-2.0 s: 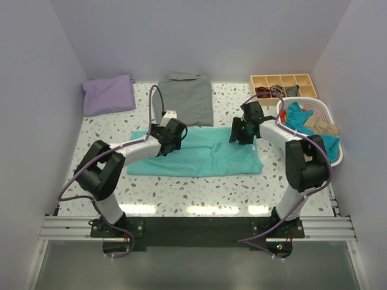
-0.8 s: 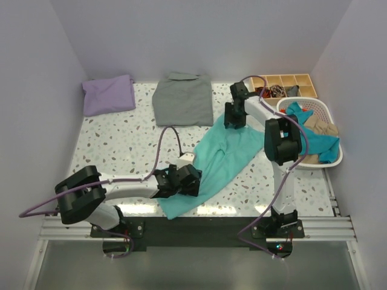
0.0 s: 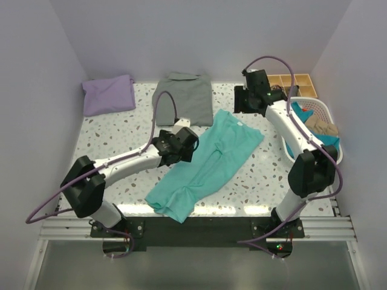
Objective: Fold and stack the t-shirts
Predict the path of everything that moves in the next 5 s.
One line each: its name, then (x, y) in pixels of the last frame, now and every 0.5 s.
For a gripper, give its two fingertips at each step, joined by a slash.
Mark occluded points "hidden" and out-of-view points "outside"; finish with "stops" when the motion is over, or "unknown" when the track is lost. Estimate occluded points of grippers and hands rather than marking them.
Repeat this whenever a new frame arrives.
teal t-shirt: (207, 166) (207, 166) (207, 166) (212, 160) (225, 157) stops
folded gray t-shirt: (183, 100) (183, 100) (183, 100) (183, 100) (183, 100) (183, 100) (183, 100) (173, 100) (170, 101) stops
robot's left gripper: (165, 150)/(185, 154) (184, 137)/(200, 145) (190, 143)/(205, 150) (194, 146)/(210, 151) (201, 152)/(218, 158) (183, 107)/(202, 110) (182, 100)/(198, 102) (162, 97)/(179, 98) (158, 99)/(175, 100) (202, 88)/(218, 94) (204, 110)/(217, 115)
robot's right gripper: (235, 111)/(246, 110) (234, 145)/(244, 146) (232, 140)/(242, 141) (229, 124)/(239, 125) (231, 116)/(241, 116) (234, 106)/(245, 107) (233, 121)/(244, 121) (231, 127)/(242, 127) (233, 129)/(244, 129) (228, 124)/(239, 124) (232, 119)/(243, 119)

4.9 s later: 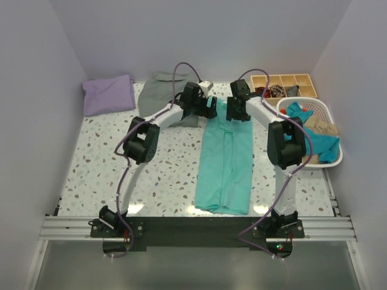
robot's left gripper: (203, 110)/(217, 115) (206, 108)/(219, 113) (215, 105)/(226, 109) (208, 109)/(220, 113) (199, 102)/(212, 105) (198, 100)/(211, 104) (199, 93)/(213, 99) (191, 110)/(206, 115) (190, 114)/(205, 118) (191, 117)/(206, 122) (193, 121)/(207, 126)
robot's right gripper: (231, 119)/(242, 120) (239, 121)/(250, 122) (240, 122)/(251, 123) (237, 116)/(248, 117) (230, 110)/(240, 111) (227, 109)/(237, 110) (225, 113)/(235, 114) (220, 120)/(230, 120) (223, 127)/(233, 127) (224, 130)/(234, 129) (224, 131)/(235, 130)

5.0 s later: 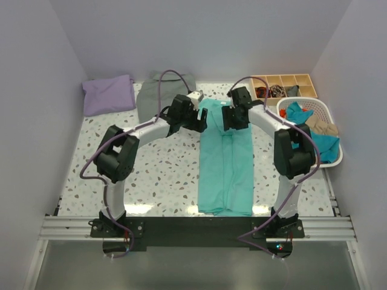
robot's left gripper: (193, 122)/(207, 127) (194, 149)/(207, 156) (184, 182)/(197, 189) (189, 193)/(200, 200) (196, 200)/(205, 206) (199, 203)/(205, 207) (201, 207)/(202, 208) (199, 206)/(199, 206) (197, 204)/(203, 208) (200, 207)/(200, 207) (199, 200)/(199, 200)
robot's right gripper: (225, 129)/(236, 128) (243, 146)/(256, 147) (250, 174)/(263, 177) (254, 200)/(266, 205) (249, 207)/(260, 211) (247, 207)/(254, 209) (246, 206)/(248, 207) (250, 200)/(250, 200) (248, 199)/(254, 201) (247, 203)/(248, 203) (245, 186)/(245, 186)

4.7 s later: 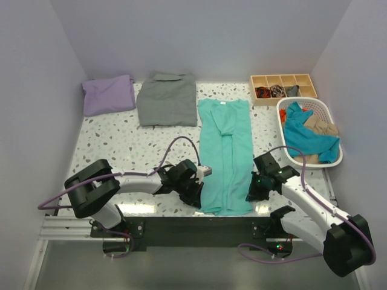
teal t-shirt: (226, 156) (226, 148) (225, 138) (225, 134) stops
robot's left gripper: (200, 207)/(200, 207) (201, 190)/(201, 190) (205, 166)/(205, 166) (201, 150)/(201, 150) (198, 135)/(209, 140) (203, 137)/(212, 143) (207, 157)/(214, 162) (211, 139)/(219, 144) (199, 133)/(208, 138) (207, 119)/(216, 124) (206, 146)/(214, 150)
robot's right gripper: (247, 199)/(247, 199) (245, 183)/(245, 183) (244, 166)/(244, 166) (245, 149)/(245, 149) (242, 140)/(256, 142) (233, 143)/(245, 144) (231, 156)/(243, 158) (232, 153)/(243, 154) (237, 137)/(248, 138) (235, 134)/(246, 135) (234, 146)/(245, 147)

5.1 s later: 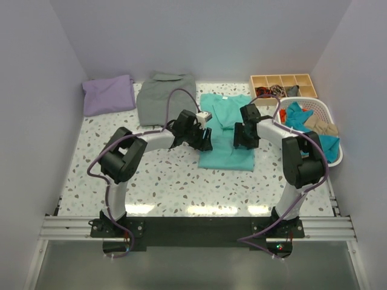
teal t-shirt: (226, 132) (227, 133) (227, 133) (227, 133) (227, 133) (227, 133) (227, 136) (227, 137) (227, 137) (226, 141) (224, 150)
robot's left gripper: (204, 145)/(212, 149) (203, 143)/(211, 147) (195, 134)/(206, 140) (190, 159)/(201, 164) (199, 160)/(207, 165) (202, 163)/(207, 166) (204, 167)/(205, 167) (203, 168)/(204, 168) (203, 168)/(204, 168) (201, 170)/(201, 170) (199, 191)/(199, 191)
robot's right gripper: (237, 147)/(248, 148) (240, 146)/(253, 148) (246, 147)/(262, 150) (245, 166)/(260, 170) (245, 162)/(258, 168) (240, 156)/(249, 162) (241, 164)/(247, 168) (244, 172)/(256, 179) (244, 171)/(248, 174) (246, 174)/(246, 174) (249, 182)/(249, 182)

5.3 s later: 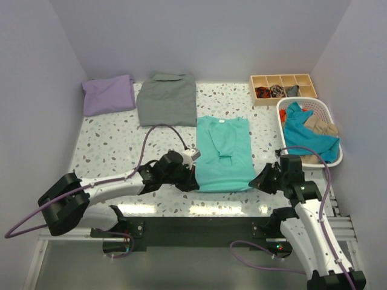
teal t-shirt: (224, 155) (225, 144) (224, 133) (222, 122) (223, 120) (223, 119) (224, 117) (224, 116) stops
robot's left gripper: (198, 187)/(198, 187) (202, 155)/(202, 155) (205, 128)/(205, 128) (201, 110)/(201, 110) (190, 103)/(203, 105) (194, 93)/(206, 96) (205, 110)/(214, 113) (207, 107)/(216, 110) (199, 100)/(209, 103) (197, 102)/(207, 105) (191, 100)/(203, 104)
robot's right gripper: (250, 184)/(250, 184) (250, 157)/(250, 157) (242, 129)/(242, 129) (241, 111)/(241, 111) (235, 101)/(245, 106) (236, 90)/(245, 93) (231, 103)/(239, 107) (227, 106)/(235, 109) (226, 99)/(235, 102) (228, 86)/(239, 88) (230, 95)/(241, 96)

